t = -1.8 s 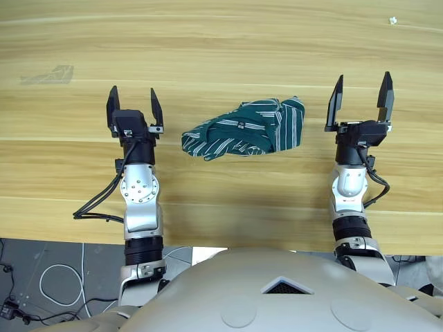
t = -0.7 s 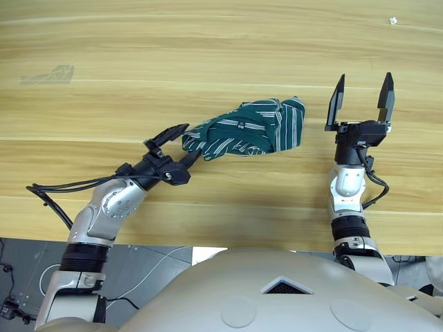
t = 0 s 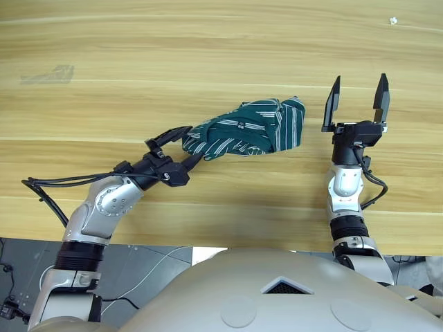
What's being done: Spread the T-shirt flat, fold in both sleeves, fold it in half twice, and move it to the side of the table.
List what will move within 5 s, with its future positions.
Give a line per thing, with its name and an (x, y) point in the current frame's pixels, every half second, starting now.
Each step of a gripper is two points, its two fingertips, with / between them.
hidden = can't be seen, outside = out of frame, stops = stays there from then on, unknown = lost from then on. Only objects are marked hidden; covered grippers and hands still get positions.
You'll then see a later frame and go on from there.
left gripper: (192, 127)/(204, 153) (194, 121)/(207, 147) (192, 116)/(204, 143) (192, 116)/(202, 142) (195, 122)/(204, 147) (199, 124)/(203, 139) (201, 124)/(204, 134) (204, 117)/(206, 124) (205, 102)/(207, 109) (210, 105)/(211, 112) (214, 104)/(215, 112)
right gripper: (339, 75)/(384, 73) (338, 76)/(382, 73) (335, 77)/(379, 73) (333, 77)/(377, 73) (334, 77)/(379, 74) (333, 77)/(377, 73) (303, 117)/(339, 101) (274, 156)/(301, 131) (269, 160)/(294, 136) (259, 153)/(285, 129) (255, 154)/(280, 134)

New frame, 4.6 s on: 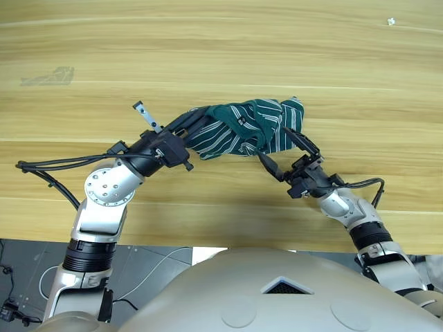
green striped T-shirt: (246, 128) (247, 128) (248, 128) (249, 128) (249, 128) (248, 126) (245, 97) (265, 41) (242, 3) (260, 75) (257, 119)
left gripper: (211, 106)/(213, 113) (215, 104)/(216, 112) (218, 102)/(219, 111) (222, 102)/(223, 111) (224, 104)/(224, 112) (220, 94)/(220, 102) (197, 59)/(200, 67) outside outside (213, 66)/(214, 71) (200, 138)/(199, 146)
right gripper: (257, 151)/(283, 127) (255, 155)/(280, 136) (253, 158)/(276, 144) (248, 163)/(273, 150) (257, 156)/(275, 146) (270, 144)/(278, 140) (303, 96)/(307, 91) outside outside (293, 123)/(295, 120) (298, 163)/(299, 159)

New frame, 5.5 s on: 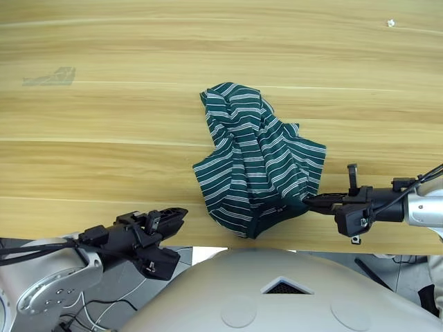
green striped T-shirt: (255, 163) (255, 165) (255, 165) (257, 165) (276, 164) (279, 174) (278, 177) (266, 179) (250, 182) (242, 183) (241, 183)
left gripper: (188, 210)/(184, 221) (192, 168)/(186, 196) (221, 142)/(216, 180) (218, 118)/(223, 160) (185, 118)/(204, 155) (167, 82)/(193, 127) (228, 112)/(239, 153) (221, 125)/(230, 165) (192, 129)/(205, 169) (175, 127)/(189, 168) (175, 124)/(189, 166)
right gripper: (303, 203)/(303, 199) (309, 219)/(309, 210) (321, 173)/(321, 161) (306, 153)/(307, 144) (331, 149)/(333, 141) (329, 174)/(332, 166) (322, 170)/(324, 162) (324, 161)/(327, 152) (329, 152)/(332, 144) (308, 115)/(312, 105) (293, 130)/(294, 120)

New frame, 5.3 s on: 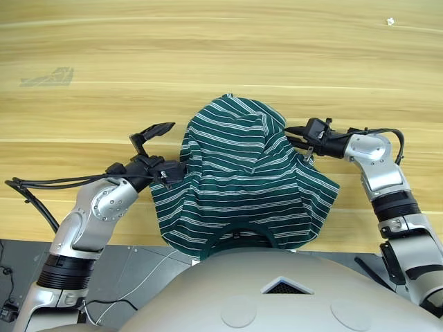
green striped T-shirt: (240, 183) (241, 183) (244, 180) (248, 171) (254, 164) (258, 165) (258, 165) (254, 163) (249, 160) (246, 154) (248, 154)
left gripper: (175, 122)/(189, 165) (175, 125)/(189, 165) (174, 125)/(188, 164) (175, 121)/(189, 160) (176, 106)/(195, 148) (188, 77)/(210, 124) (220, 44)/(232, 88) (210, 39)/(223, 83) (190, 40)/(206, 86) (156, 40)/(183, 85) (140, 24)/(176, 61)
right gripper: (284, 138)/(284, 129) (284, 137)/(283, 132) (308, 123)/(308, 119) (327, 87)/(328, 84) (324, 59)/(326, 56) (328, 63)/(332, 57) (329, 54)/(336, 45) (309, 82)/(315, 72) (283, 119)/(288, 109) (288, 114)/(292, 105) (289, 115)/(293, 106)

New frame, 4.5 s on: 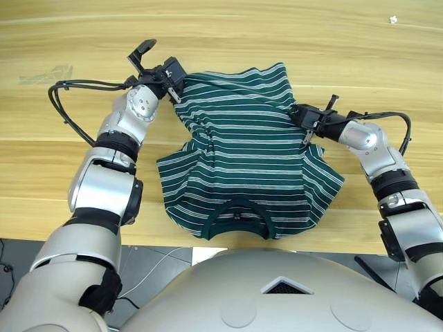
green striped T-shirt: (246, 154) (248, 154) (251, 156) (255, 158) (256, 167) (256, 170) (253, 173) (250, 176) (249, 175) (260, 155) (272, 141)
left gripper: (156, 40)/(183, 85) (140, 24)/(176, 61) (140, 23)/(180, 57) (151, 32)/(192, 65) (171, 23)/(212, 59) (211, 23)/(235, 68) (213, 30)/(233, 75) (204, 37)/(224, 80) (196, 41)/(217, 83) (176, 33)/(206, 70) (141, 35)/(186, 67)
right gripper: (288, 114)/(292, 105) (289, 115)/(293, 106) (292, 122)/(296, 114) (295, 135)/(299, 127) (293, 160)/(296, 153) (292, 169)/(294, 162) (291, 179)/(293, 172) (291, 190)/(291, 182) (292, 183)/(293, 175) (302, 123)/(306, 114) (324, 76)/(330, 65)

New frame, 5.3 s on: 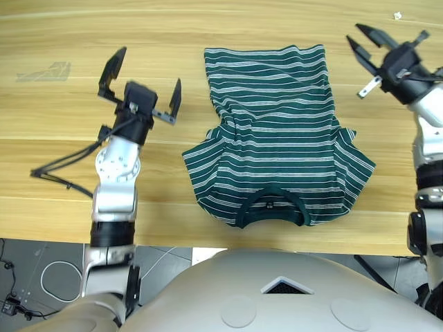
green striped T-shirt: (273, 139) (272, 140) (273, 136) (275, 148) (275, 149) (276, 149) (276, 149) (275, 150) (273, 150) stops
left gripper: (125, 46)/(179, 77) (176, 142)/(208, 172) (171, 138)/(202, 168) (175, 159)/(203, 189) (158, 154)/(191, 185) (123, 149)/(172, 158) (168, 172)/(193, 164) (185, 177)/(203, 173) (190, 175)/(203, 172) (196, 172)/(203, 171) (199, 171)/(204, 171)
right gripper: (346, 35)/(356, 24) (336, 177)/(339, 168) (336, 175)/(339, 167) (341, 187)/(345, 179) (352, 174)/(355, 164) (420, 95)/(430, 86) outside (437, 53)/(440, 50) (423, 62)/(429, 57) (410, 70)/(418, 64) (401, 75)/(411, 68)

